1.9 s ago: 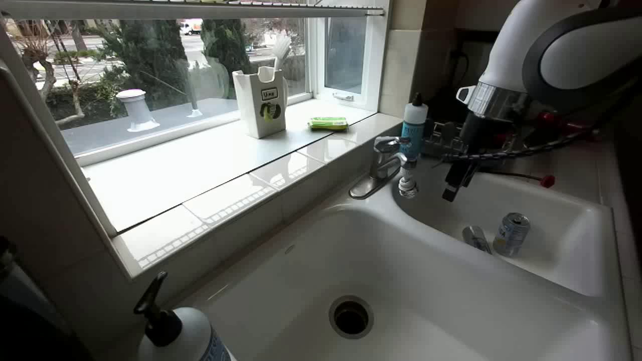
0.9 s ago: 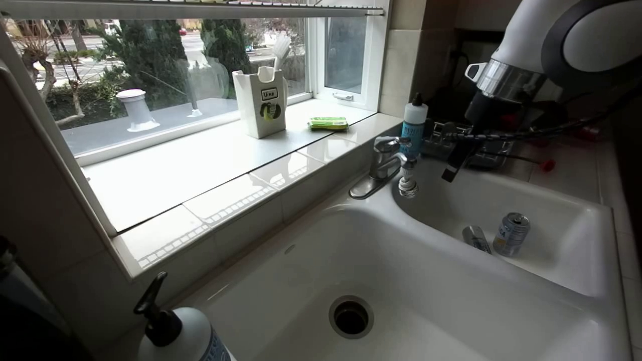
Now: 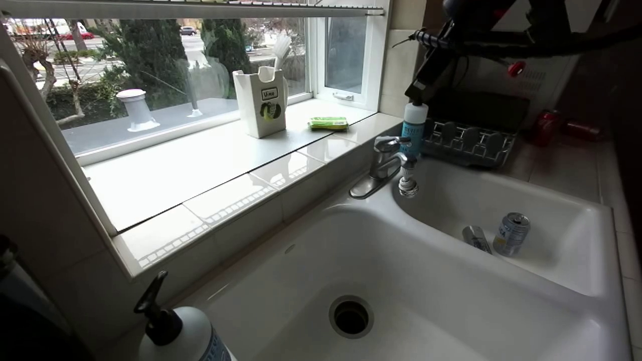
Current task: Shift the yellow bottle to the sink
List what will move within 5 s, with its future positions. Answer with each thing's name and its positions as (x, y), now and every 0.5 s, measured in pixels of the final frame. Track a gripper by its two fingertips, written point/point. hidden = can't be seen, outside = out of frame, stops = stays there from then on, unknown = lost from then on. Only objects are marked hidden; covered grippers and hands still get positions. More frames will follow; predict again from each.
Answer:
gripper: (422, 69)/(409, 95) (358, 34)/(343, 63) (326, 26)/(310, 54) outside/(301, 17) outside outside outside outside outside outside outside

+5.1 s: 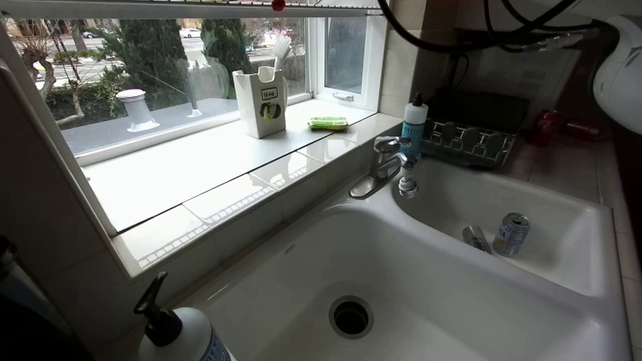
yellow spray bottle: hidden hidden hidden hidden hidden (273, 5) (299, 18) (297, 34) (297, 51) (309, 82) (328, 86)
gripper: outside outside outside outside outside outside outside outside (309, 51)/(280, 65) (329, 97)/(303, 115) (344, 97)/(325, 115)

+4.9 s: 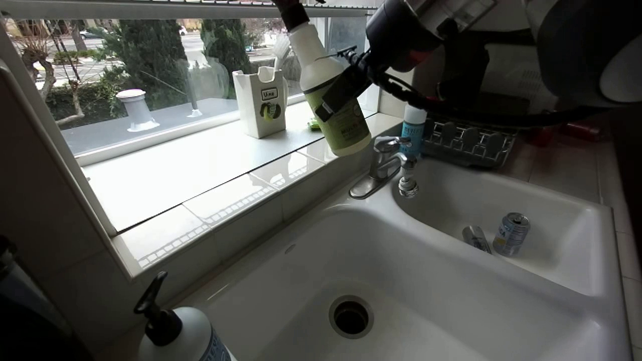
yellow spray bottle: (326, 85) (342, 89) (344, 101) (341, 115) (332, 123) (330, 128) (329, 135) (331, 141) (331, 145) (331, 148) (332, 154)
gripper: (341, 97)/(321, 115) (356, 103)/(338, 120) (361, 117)/(339, 135) (361, 133)/(334, 148) (354, 140)/(324, 153) (350, 142)/(321, 154) (345, 147)/(316, 158) (352, 154)/(324, 163) (349, 152)/(321, 161) (348, 156)/(322, 165) (349, 161)/(323, 170)

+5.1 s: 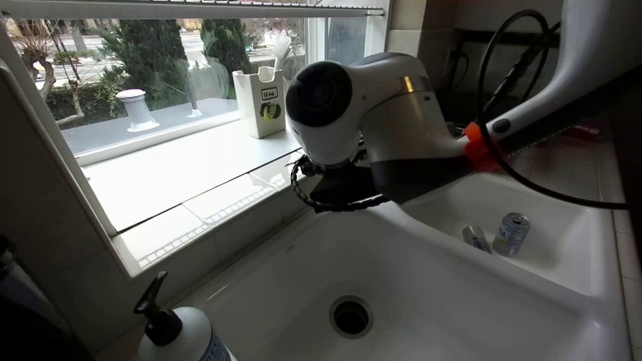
gripper: (349, 162)/(324, 170) (348, 161)/(323, 169) (348, 161)/(323, 170) (352, 157)/(318, 169) (351, 156)/(317, 167) (353, 165)/(319, 177) (355, 172)/(320, 185) (355, 183)/(320, 196) (359, 187)/(322, 202) (363, 183)/(321, 198) (372, 161)/(324, 178)

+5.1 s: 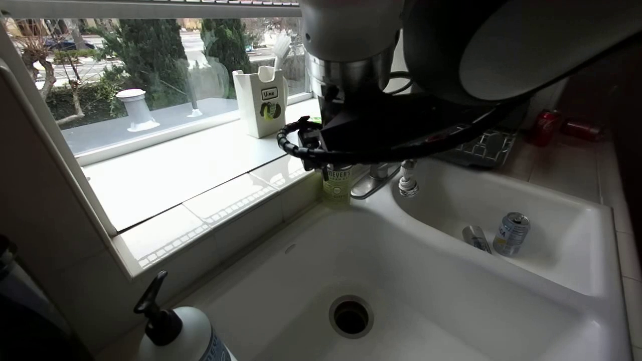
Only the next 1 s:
gripper: (375, 156)/(327, 173) (400, 115)/(349, 140) (443, 85)/(396, 117)

